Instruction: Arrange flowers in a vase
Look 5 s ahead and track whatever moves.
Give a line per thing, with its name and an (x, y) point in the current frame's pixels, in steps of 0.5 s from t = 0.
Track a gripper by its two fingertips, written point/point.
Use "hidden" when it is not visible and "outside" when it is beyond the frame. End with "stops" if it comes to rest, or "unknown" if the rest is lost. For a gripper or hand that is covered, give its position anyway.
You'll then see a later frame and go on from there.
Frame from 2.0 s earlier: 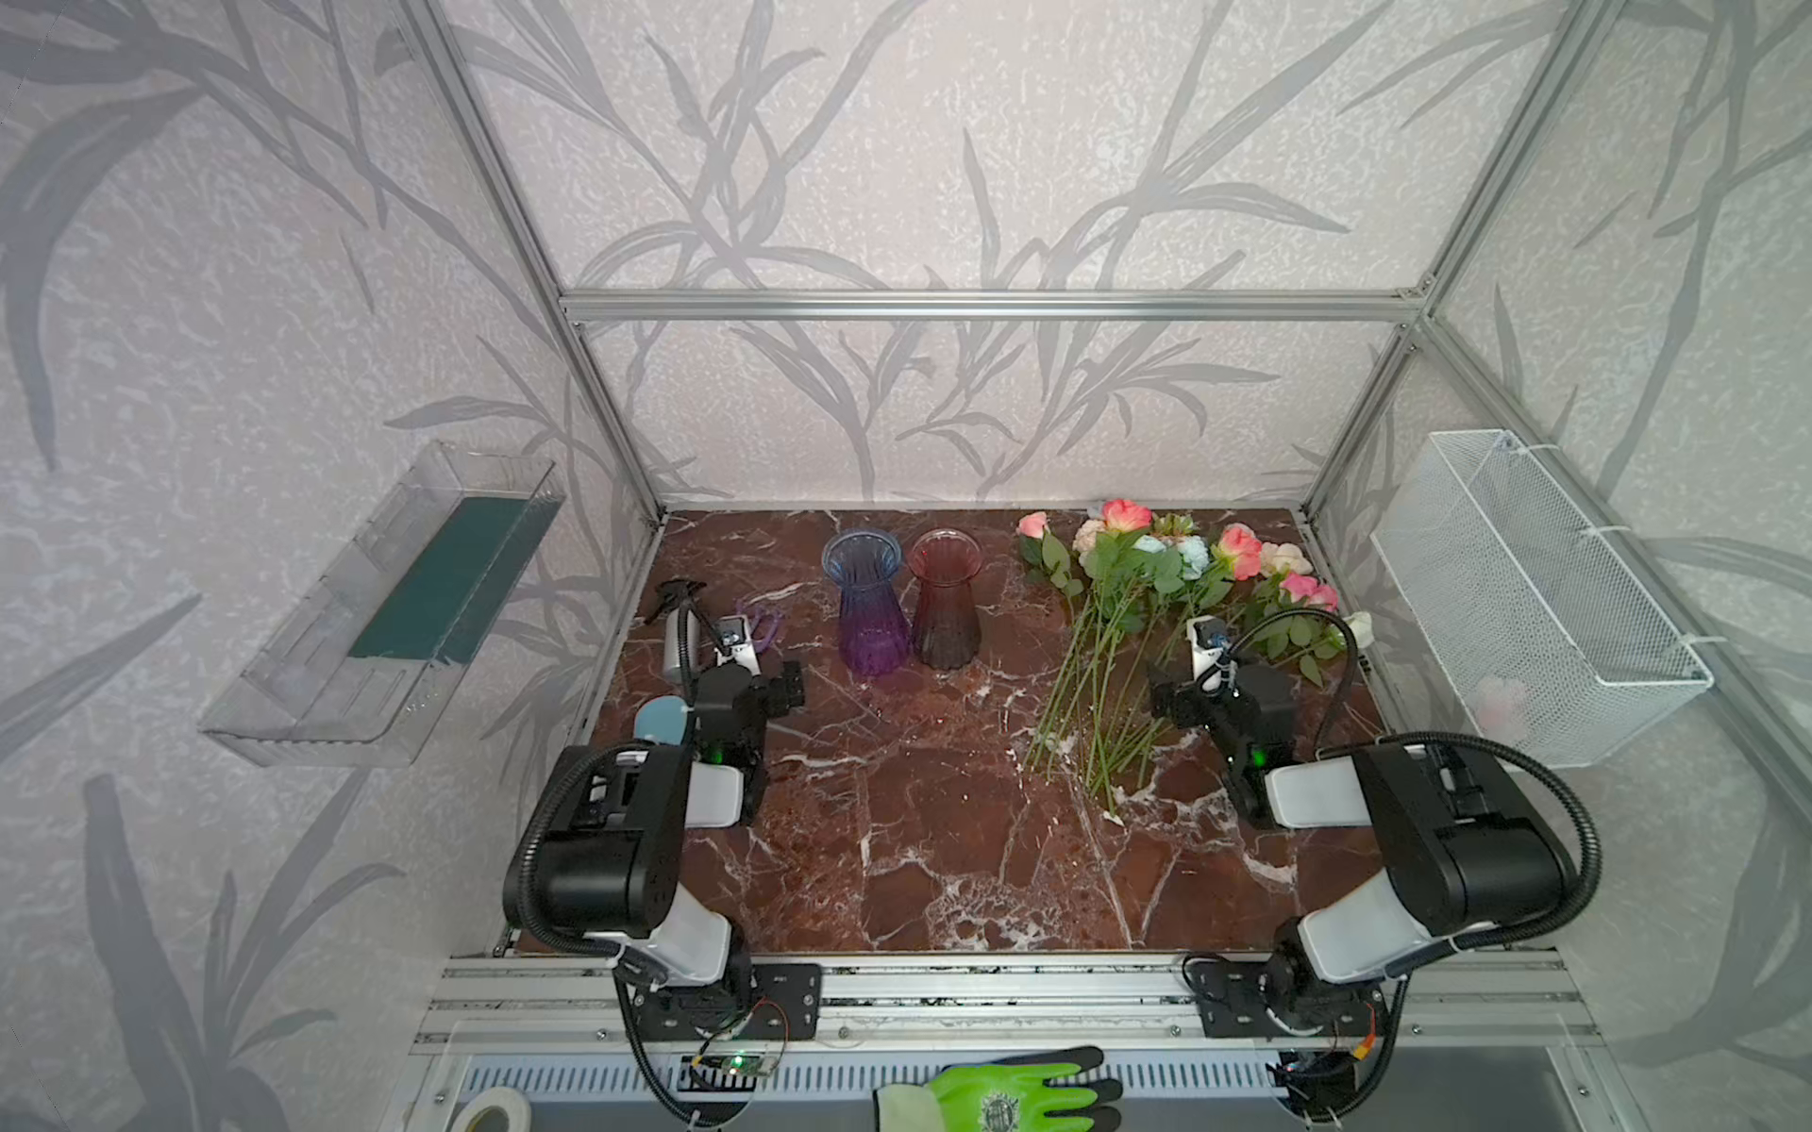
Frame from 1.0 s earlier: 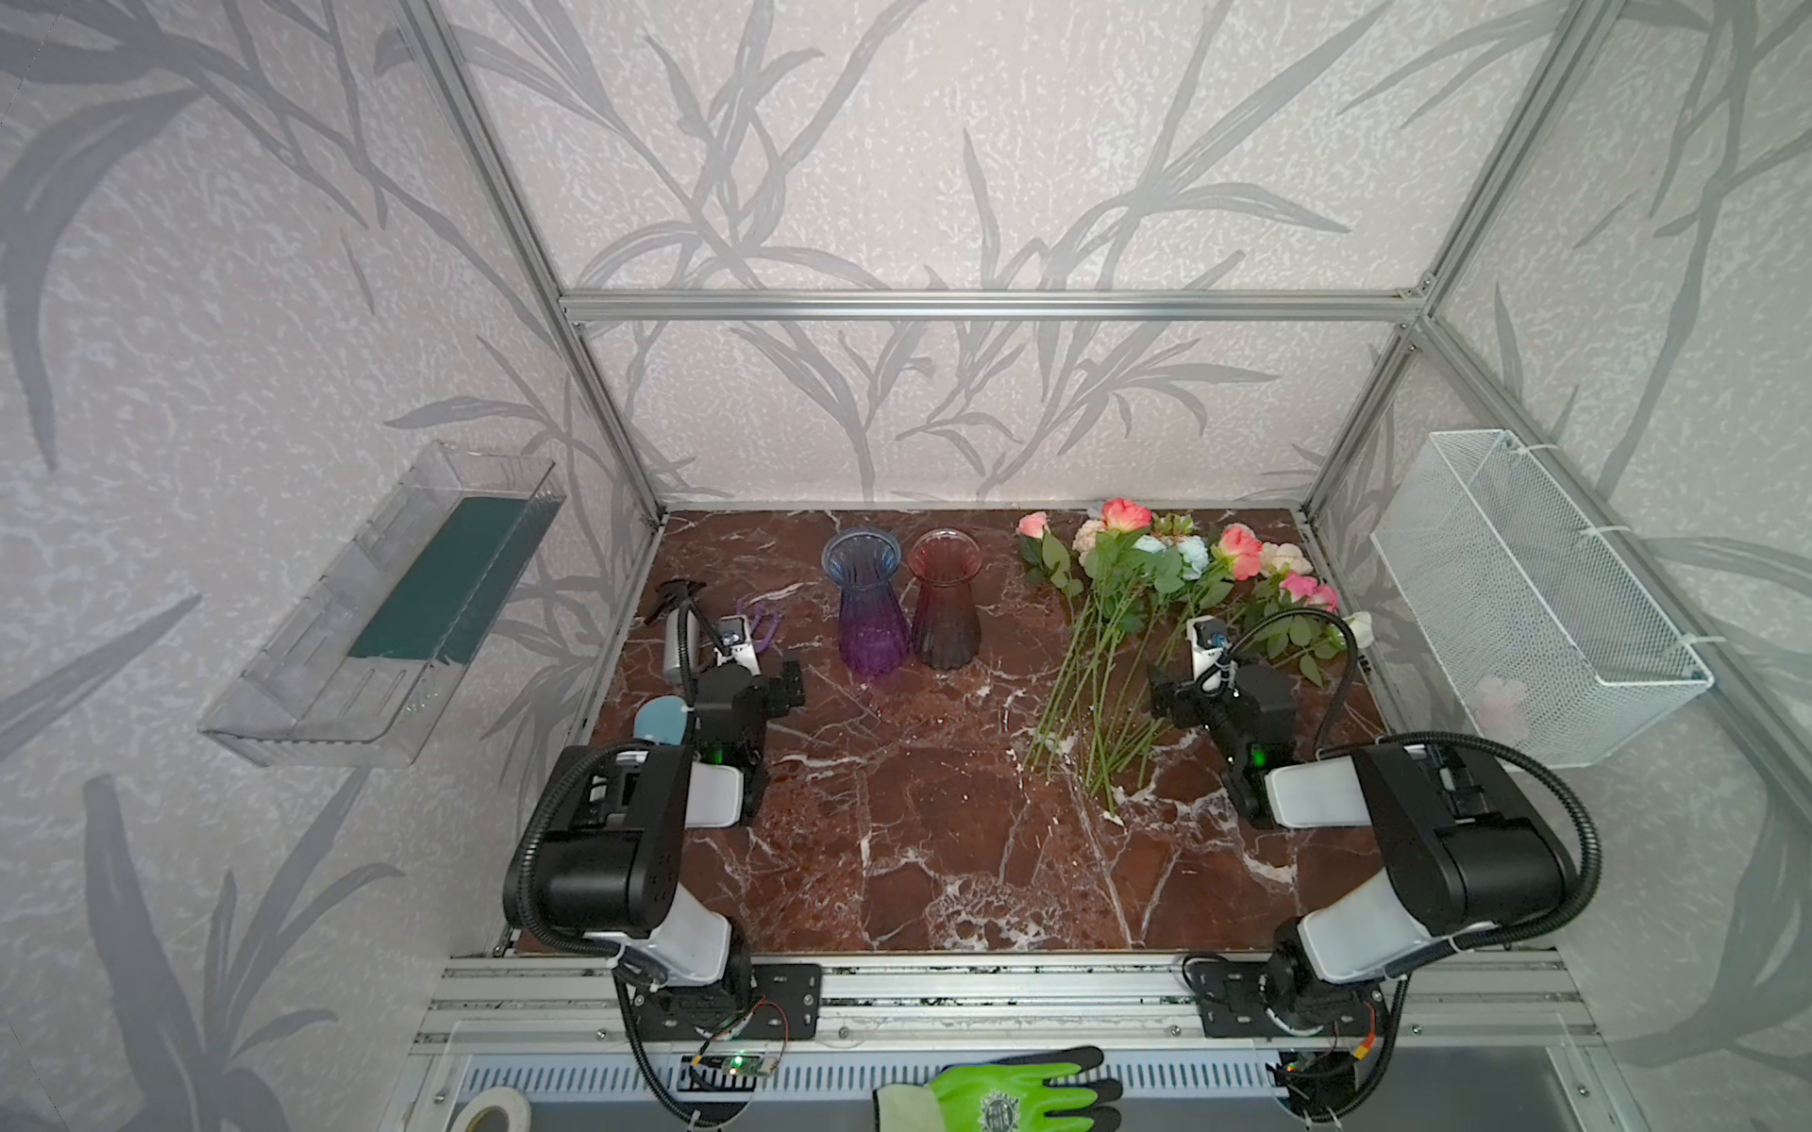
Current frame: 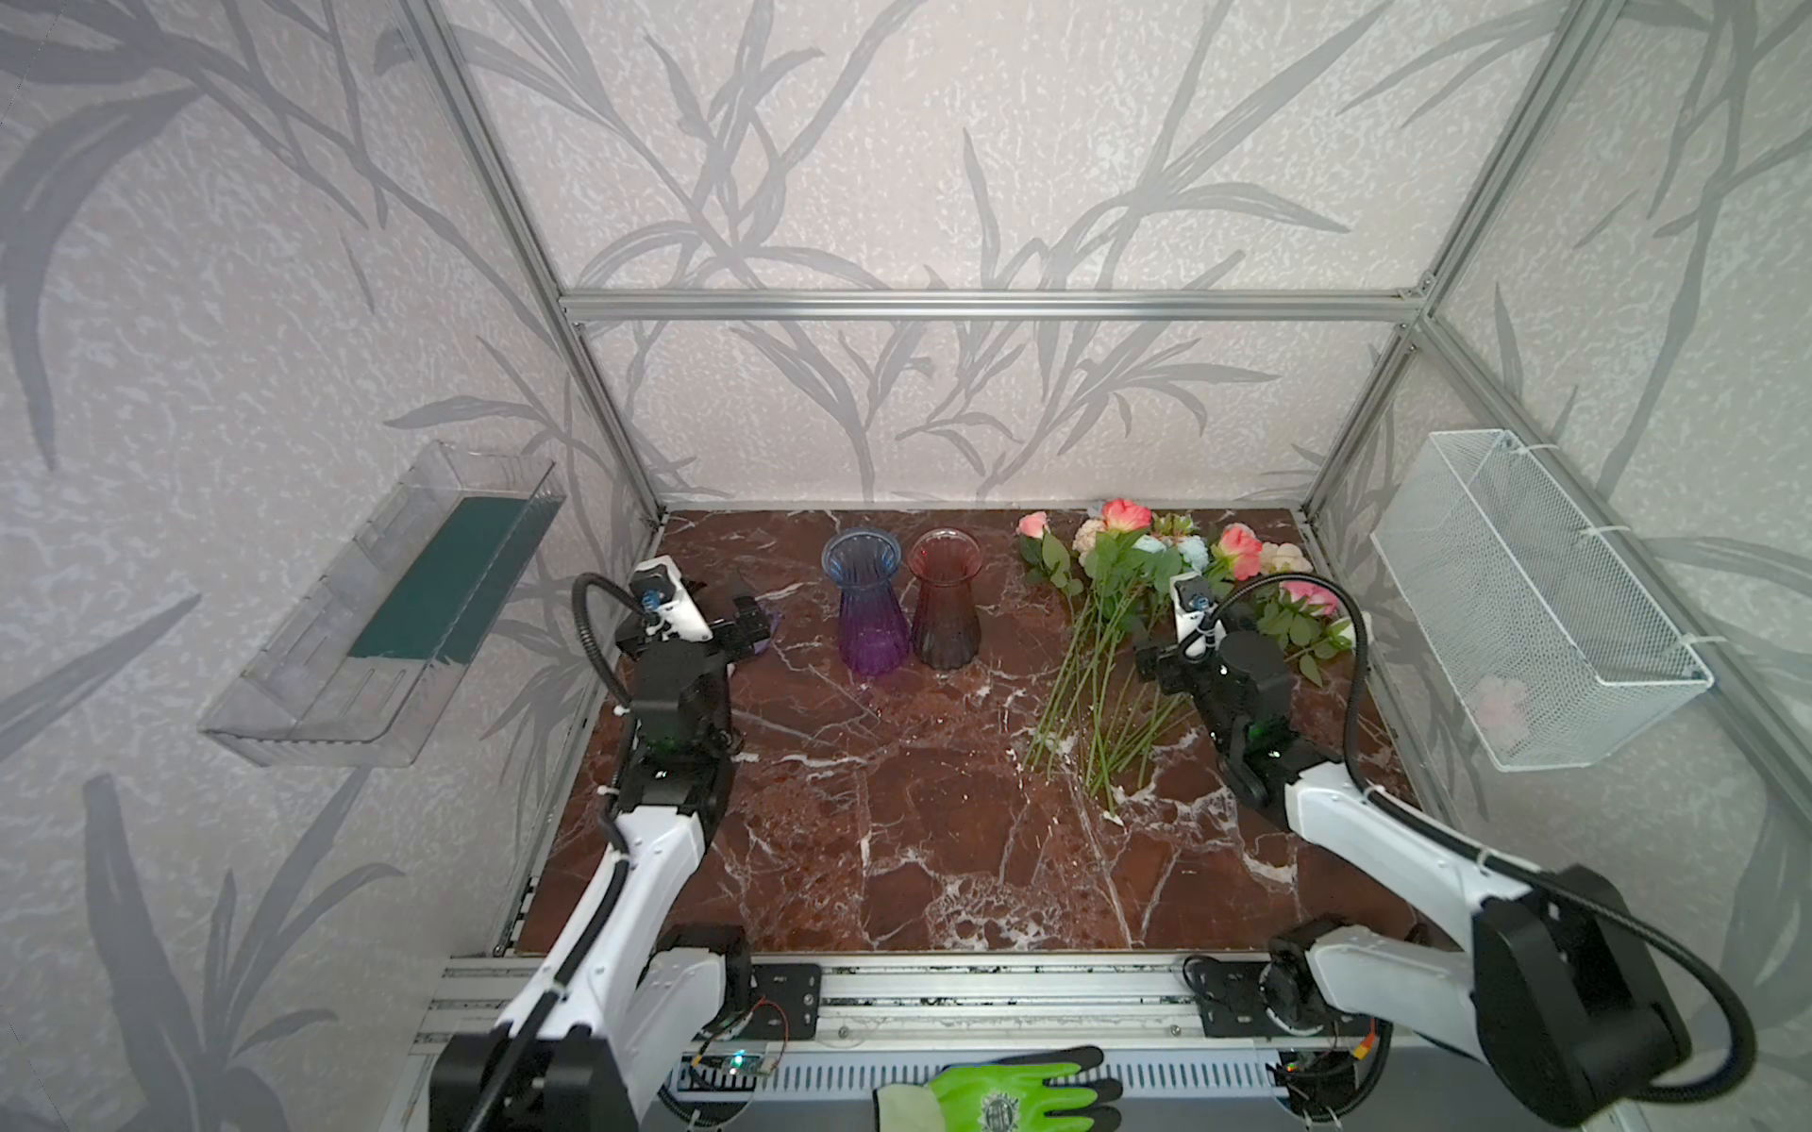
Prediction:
red glass vase: (946, 597) (946, 597) (946, 597) (946, 597) (946, 597) (945, 598) (948, 605) (974, 615) (993, 644) (999, 665) (999, 665)
robot's left gripper: (652, 594)/(734, 570) (640, 594)/(696, 551) (683, 573)/(728, 543) (720, 588)/(755, 566) (729, 589)/(762, 567) (732, 590)/(763, 569) (731, 590)/(763, 568) (732, 589)/(763, 568) (741, 590)/(771, 569) stops
robot's right gripper: (1142, 618)/(1217, 600) (1198, 577)/(1254, 588) (1062, 569)/(1100, 568) (975, 567)/(1009, 566) (954, 546)/(977, 548) (964, 556)/(976, 556) (967, 555)/(973, 555) (1003, 571)/(1009, 571) (1029, 603)/(1034, 603) (1028, 613)/(1034, 614) (1015, 603)/(1039, 604)

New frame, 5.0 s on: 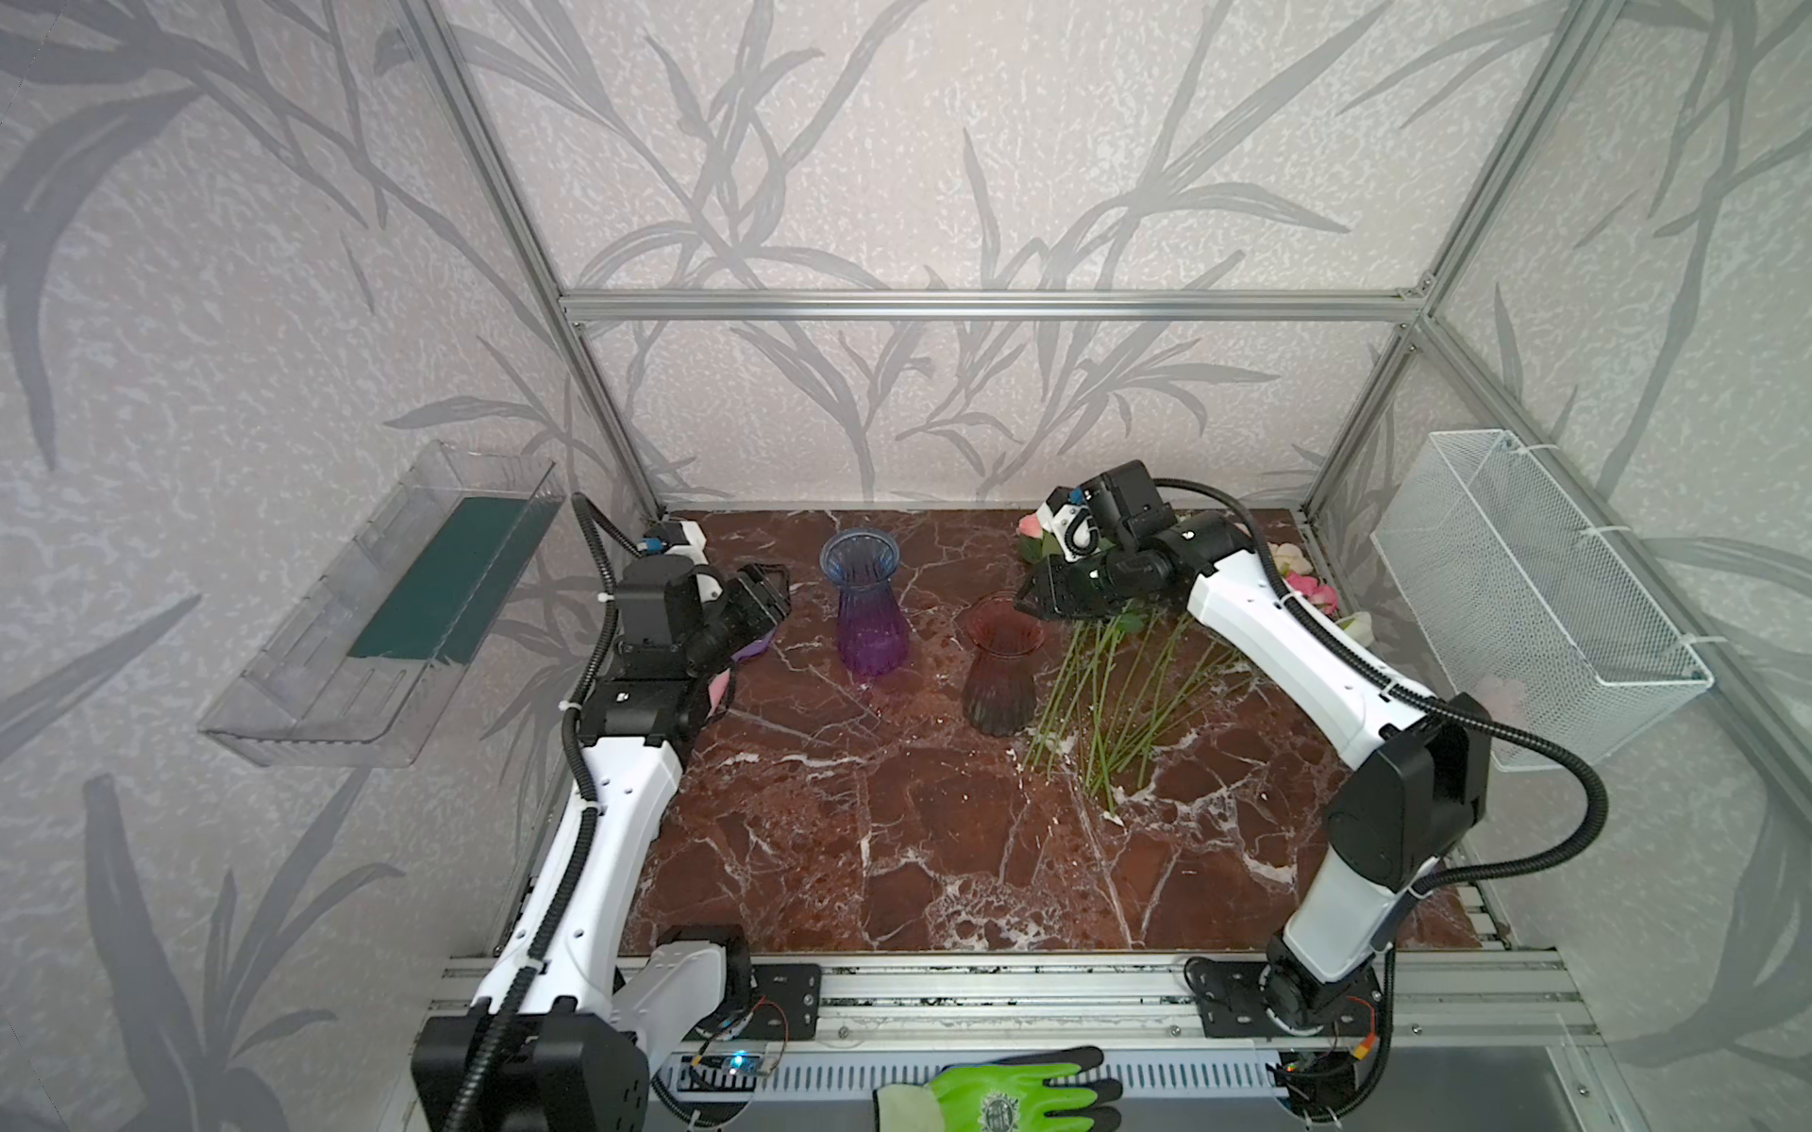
coral pink rose: (1115, 603) (1115, 603) (1115, 603) (1117, 596) (1122, 580) (1126, 564) (1151, 488) (1160, 401) (1135, 340) (1103, 325) (1052, 423)
robot's left gripper: (751, 592)/(785, 569) (780, 571)/(813, 553) (910, 605)/(941, 604) (923, 610)/(953, 610) (923, 611)/(953, 611) (923, 611)/(953, 610) (913, 608)/(944, 609) (837, 593)/(879, 594) (760, 589)/(807, 578) (771, 589)/(817, 578) (797, 588)/(839, 579)
robot's right gripper: (1015, 603)/(1039, 604) (1123, 549)/(1134, 551) (1097, 629)/(1103, 631) (1093, 616)/(1104, 618) (1089, 624)/(1093, 625) (1099, 603)/(1101, 604) (1117, 529)/(1119, 530) (1114, 445)/(1118, 445) (1078, 407)/(1081, 407) (1031, 413)/(1034, 412) (1006, 518)/(1008, 518)

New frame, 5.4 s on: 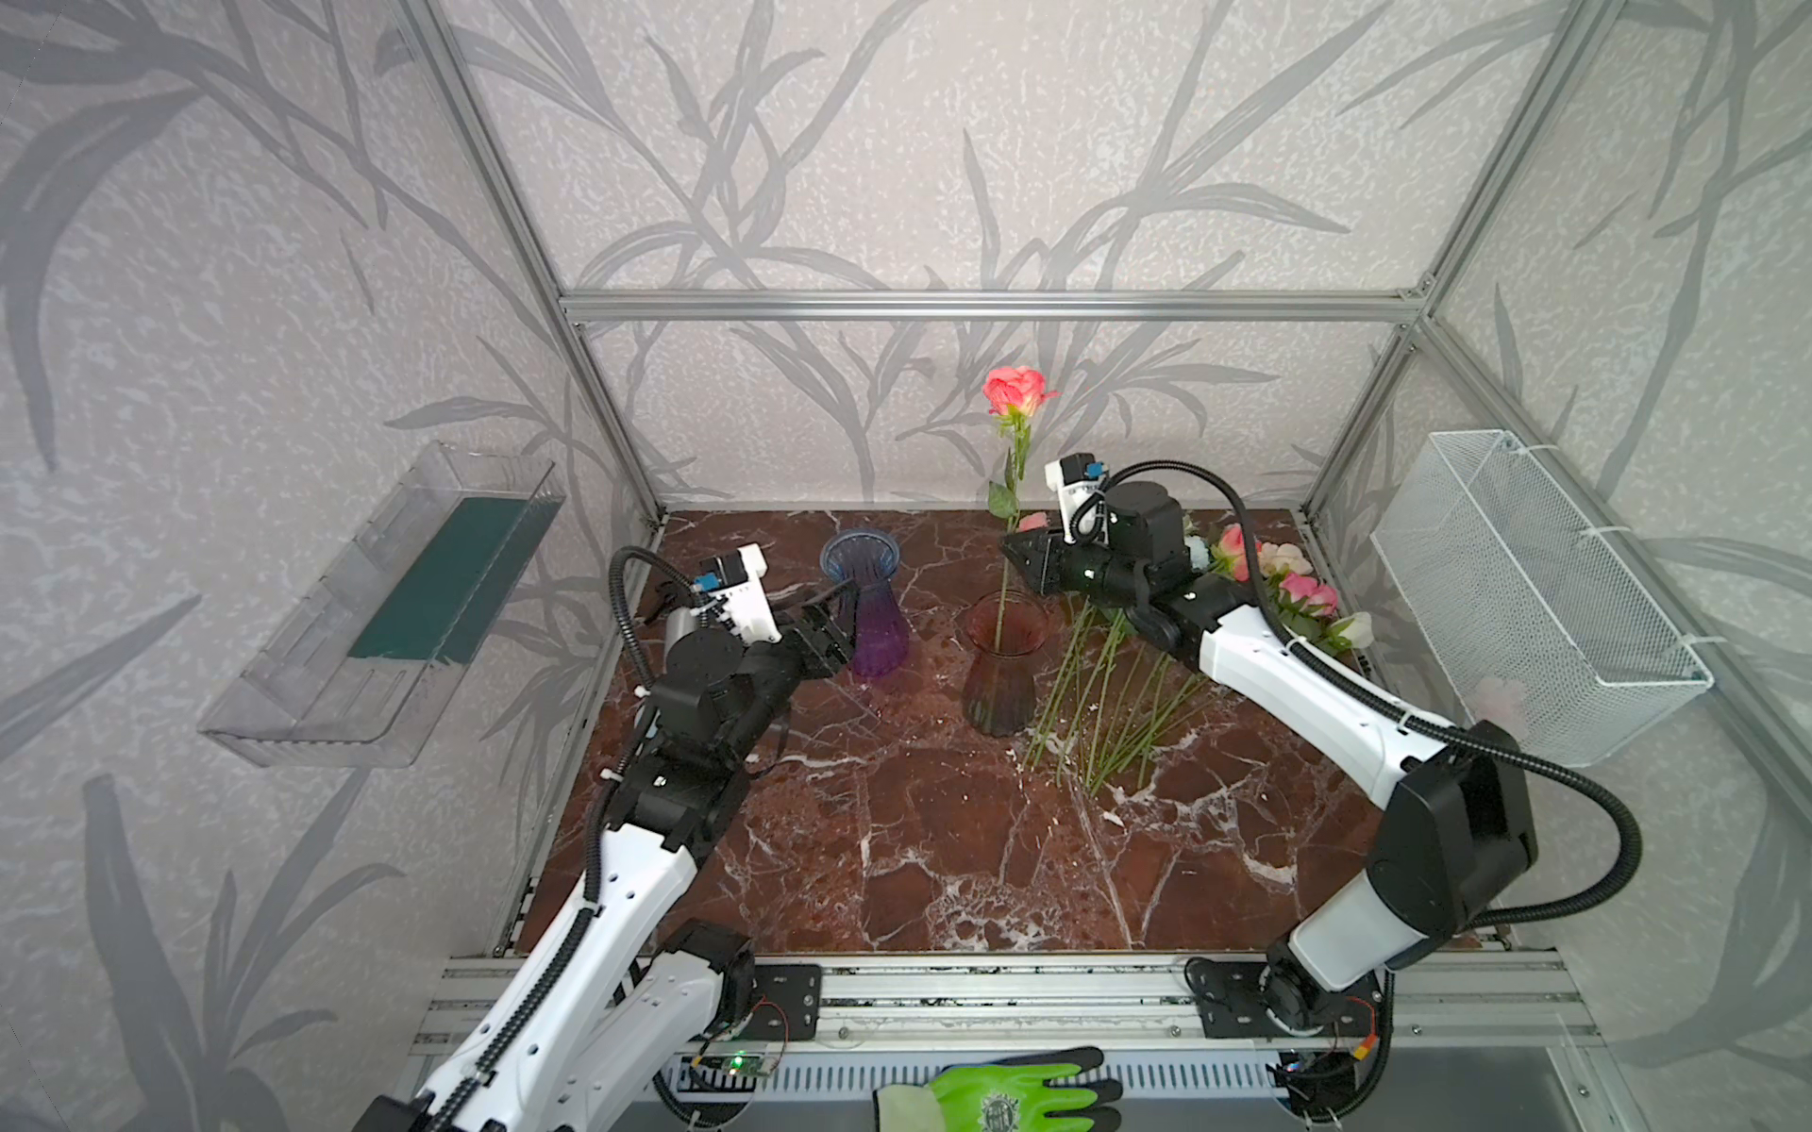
light blue flower stem: (1150, 614) (1150, 614) (1150, 614) (1150, 614) (1150, 614) (1148, 614) (1145, 613) (1142, 612) (1155, 583) (1180, 506) (1173, 446)
robot's left gripper: (814, 591)/(855, 583) (819, 591)/(859, 583) (826, 589)/(866, 582) (835, 589)/(873, 584) (840, 590)/(879, 586) (907, 601)/(939, 603) (973, 644)/(1001, 653) (969, 643)/(998, 653) (966, 641)/(996, 653) (943, 624)/(977, 640) (827, 597)/(875, 597)
robot's right gripper: (997, 543)/(1009, 541) (1002, 543)/(1015, 541) (1022, 553)/(1050, 549) (1039, 573)/(1074, 568) (1075, 566)/(1113, 562) (1152, 562)/(1166, 565) (1105, 630)/(1114, 634) (1100, 637)/(1106, 641) (1115, 617)/(1119, 619) (1148, 574)/(1152, 575) (1137, 440)/(1142, 440)

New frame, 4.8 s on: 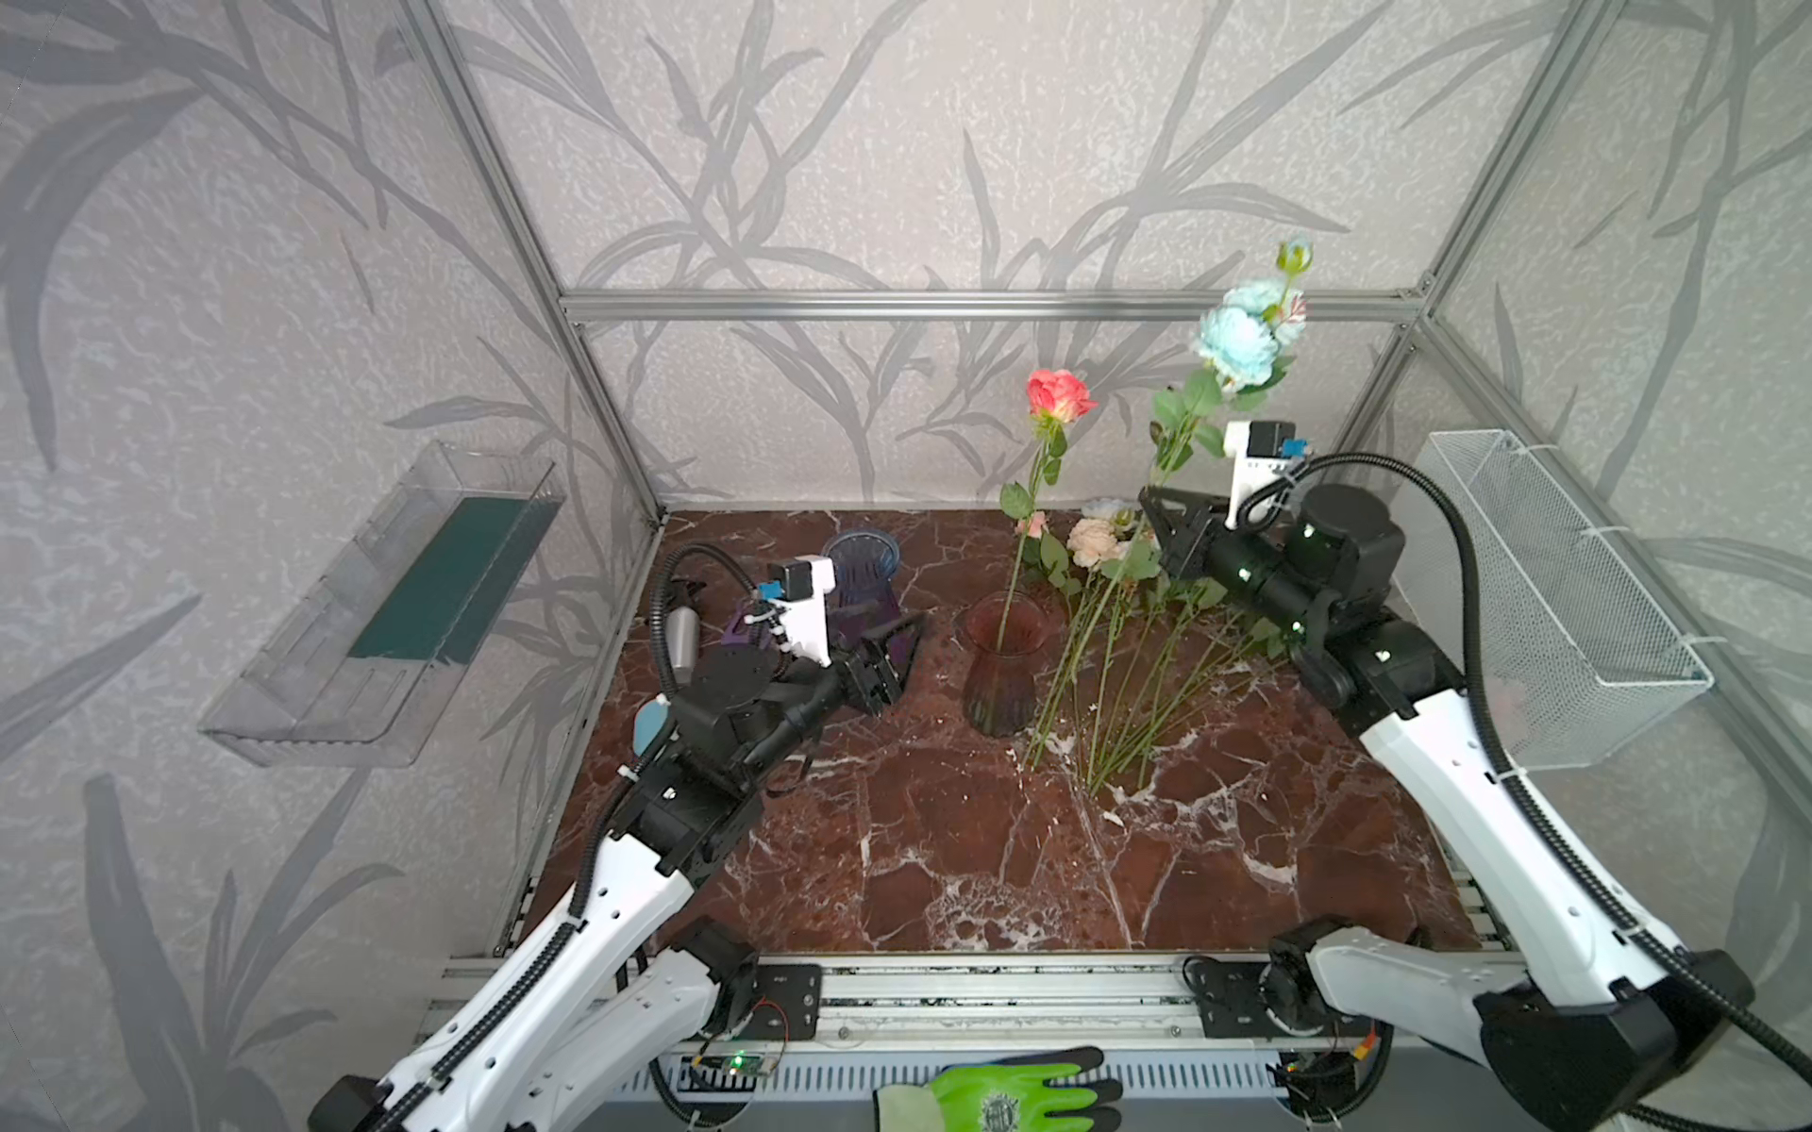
light blue flower stem: (1195, 433) (1141, 465) (1086, 497) (1080, 515) (1097, 530) (1091, 542) (1083, 536) stops
robot's left gripper: (878, 604)/(922, 616) (807, 590)/(855, 584) (813, 587)/(859, 582) (841, 594)/(884, 590) (860, 601)/(900, 599) (867, 603)/(905, 601) (873, 603)/(910, 601) (901, 603)/(935, 604) (954, 637)/(986, 646) stops
robot's right gripper: (1145, 491)/(1149, 491) (1075, 446)/(1079, 445) (1030, 550)/(1034, 549) (1012, 589)/(1035, 582) (1014, 598)/(1054, 588) (1014, 625)/(1058, 612) (1036, 642)/(1081, 624) (1144, 643)/(1172, 646) (1130, 639)/(1139, 644) (1097, 631)/(1111, 636) (1060, 624)/(1079, 633)

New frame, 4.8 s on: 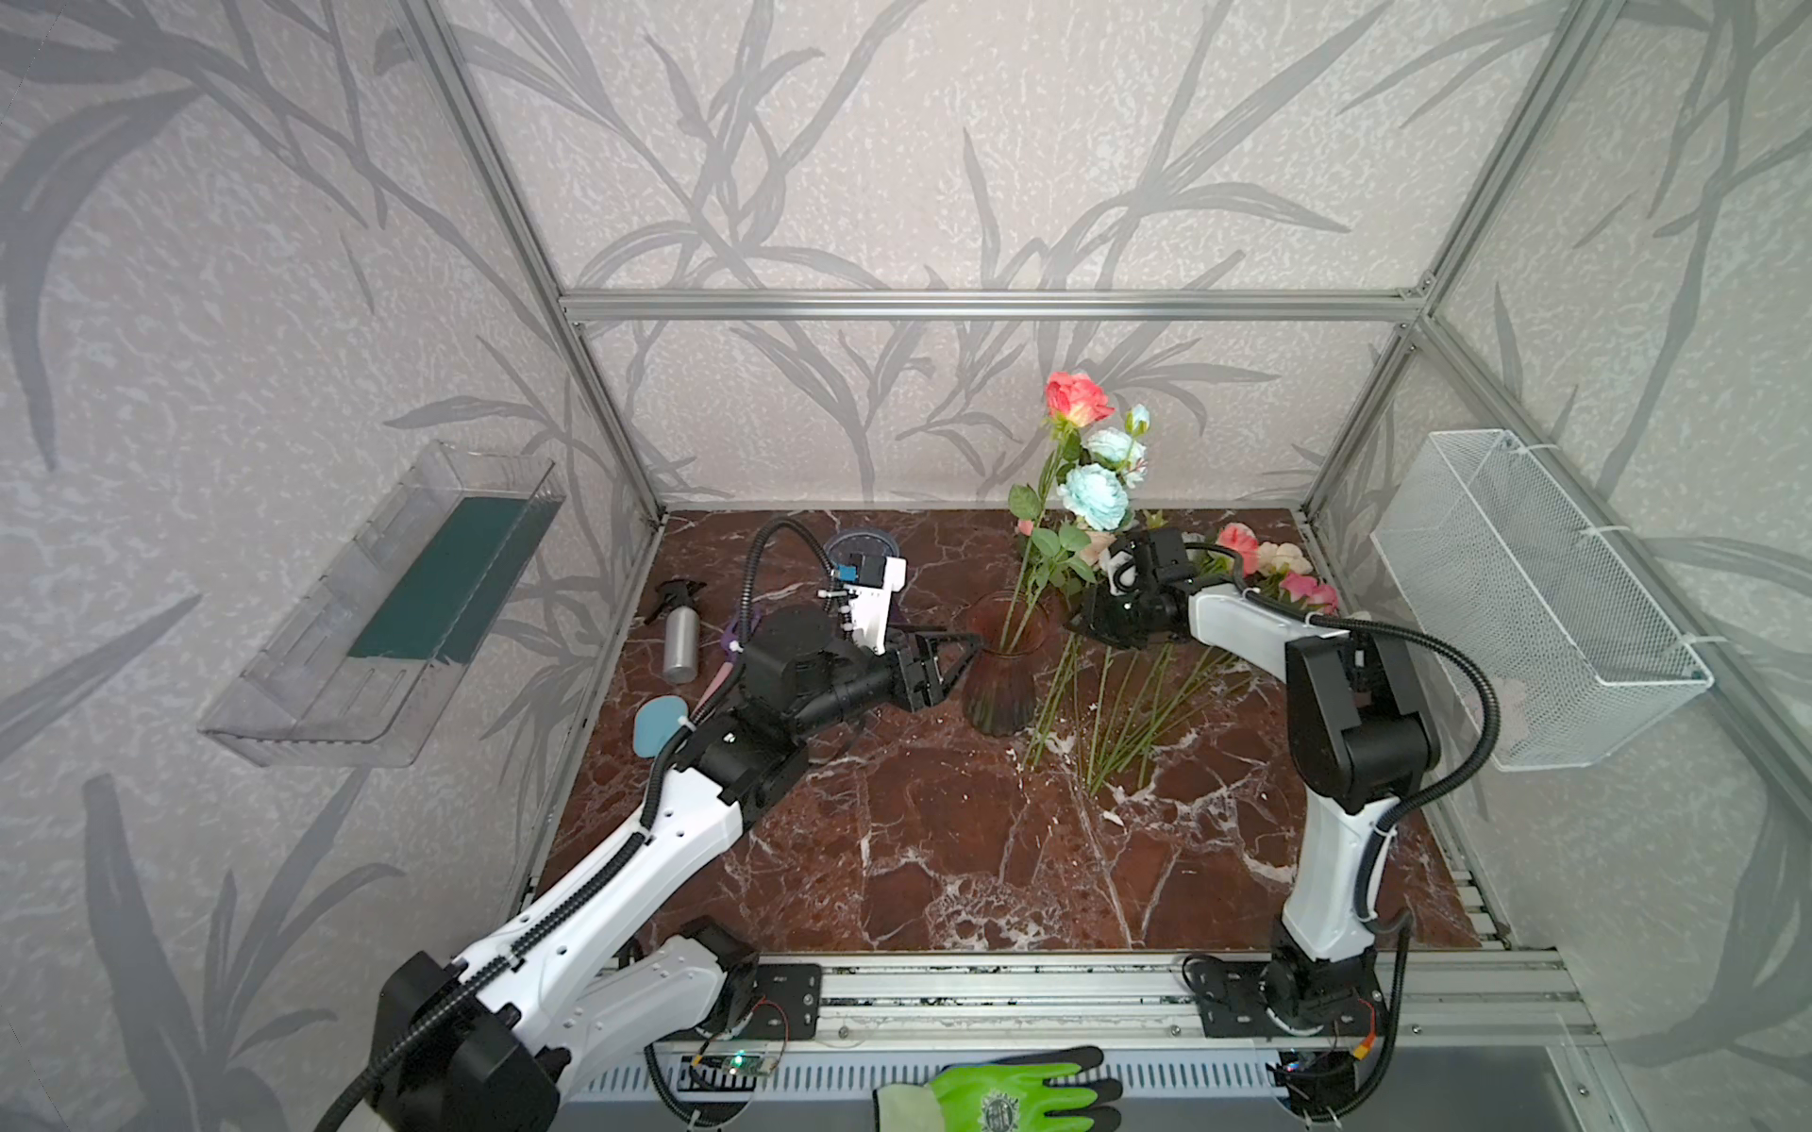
peach flower stem: (1084, 614) (1084, 614) (1101, 612) (1152, 573) (1214, 516) (1163, 381) (1037, 369) (983, 450) (932, 532) stops
robot's left gripper: (949, 633)/(982, 642) (948, 631)/(981, 641) (947, 631)/(980, 641) (945, 630)/(978, 640) (943, 632)/(978, 643) (833, 585)/(880, 587) (789, 586)/(834, 575) (807, 582)/(849, 574) (818, 583)/(858, 575) (849, 589)/(885, 585) (980, 668)/(1016, 682)
robot's right gripper: (1065, 623)/(1082, 630) (1065, 627)/(1076, 632) (1076, 624)/(1079, 625) (1126, 596)/(1130, 598) (1179, 569)/(1182, 570) (1136, 488)/(1140, 486) (1024, 462)/(1029, 459) (992, 529)/(999, 526) (995, 578)/(1008, 570) (1045, 584)/(1059, 576) (1167, 657)/(1179, 662)

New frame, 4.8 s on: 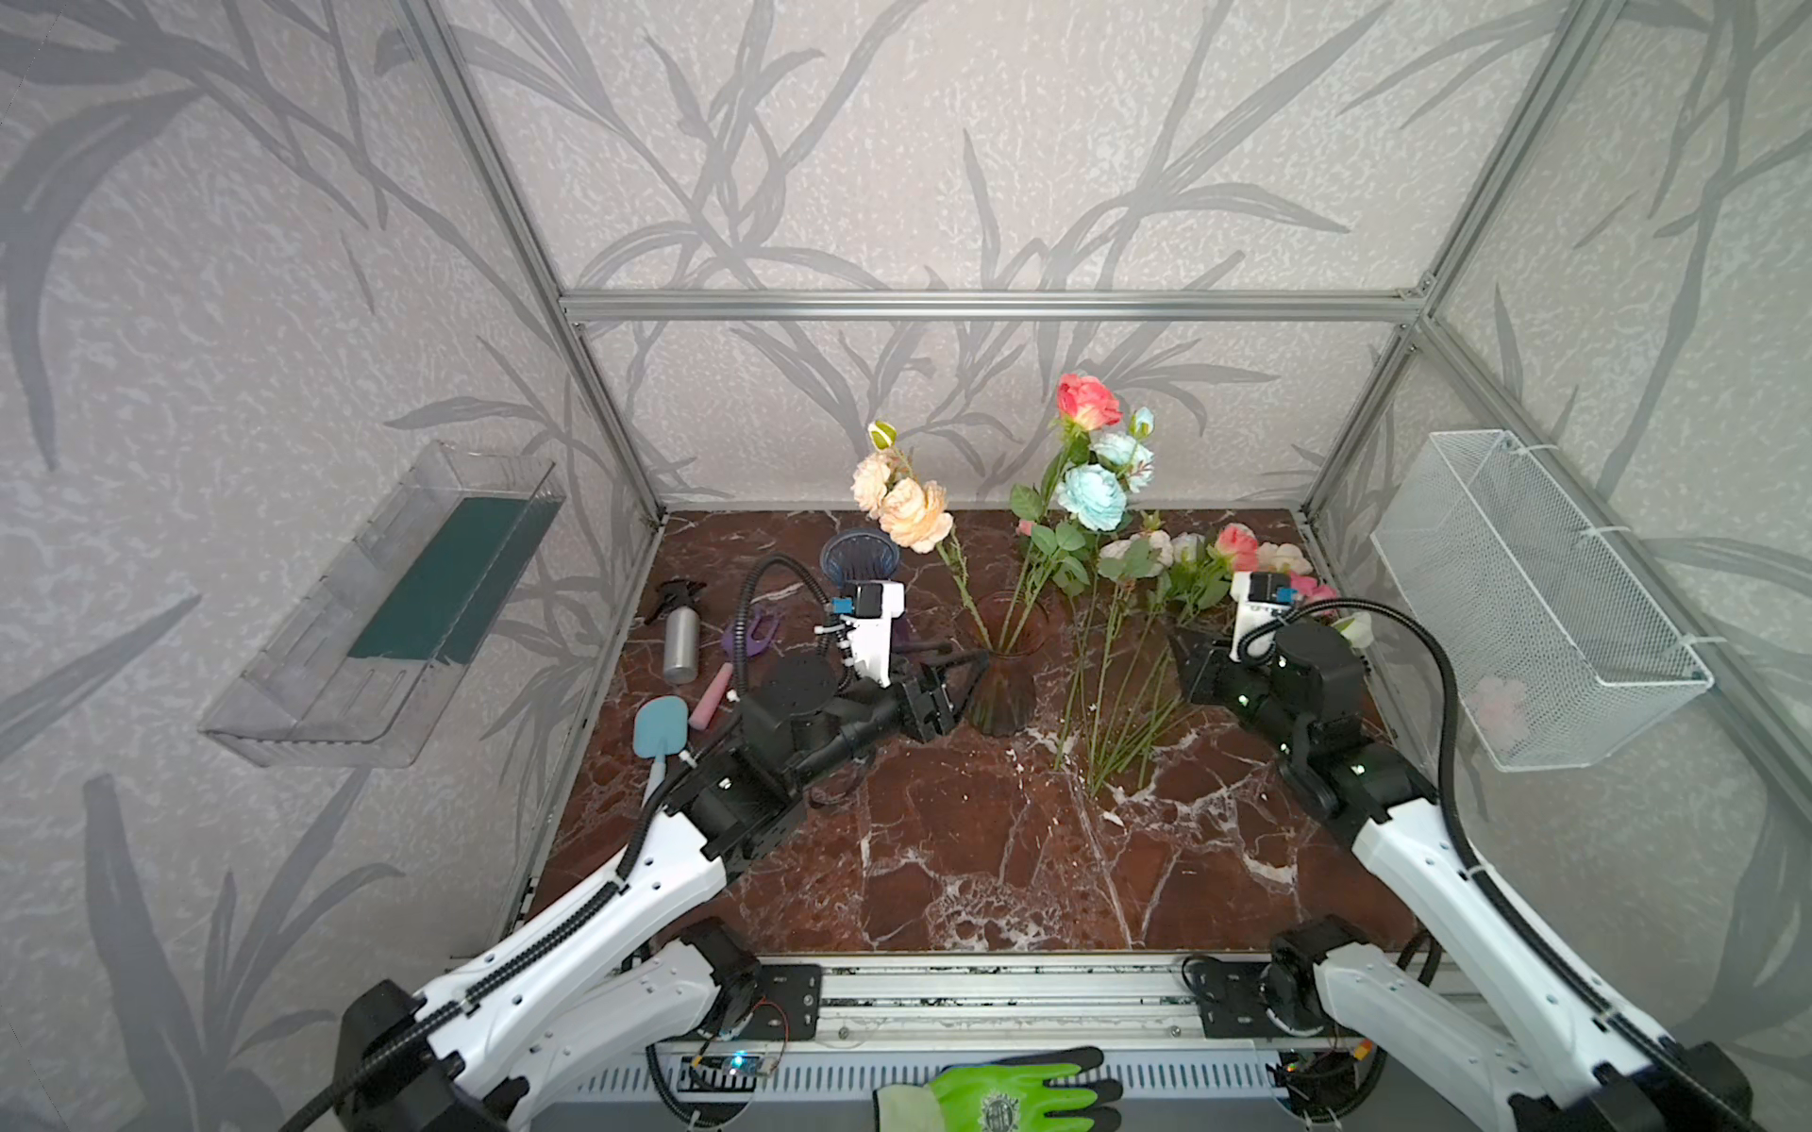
pale pink-white flower stem: (1121, 625) (1121, 625) (1119, 623) (1128, 613) (1146, 595) (1196, 557) (1233, 502) (1190, 445) (1095, 397) (1021, 394) (1030, 461)
robot's left gripper: (951, 644)/(987, 655) (991, 684)/(1028, 699) (971, 670)/(1012, 687) (966, 666)/(1007, 683) (956, 659)/(998, 676) (946, 653)/(989, 671) (889, 620)/(937, 630) (805, 599)/(857, 596) (787, 597)/(838, 588) (807, 597)/(855, 589) (846, 603)/(889, 599)
robot's right gripper: (1166, 632)/(1180, 633) (1125, 646)/(1142, 654) (1092, 626)/(1112, 636) (1101, 636)/(1106, 637) (1128, 610)/(1132, 612) (1160, 589)/(1164, 591) (1200, 570)/(1205, 571) (1153, 501)/(1158, 500) (1024, 446)/(1029, 444) (994, 467)/(999, 464) (999, 540)/(1004, 538)

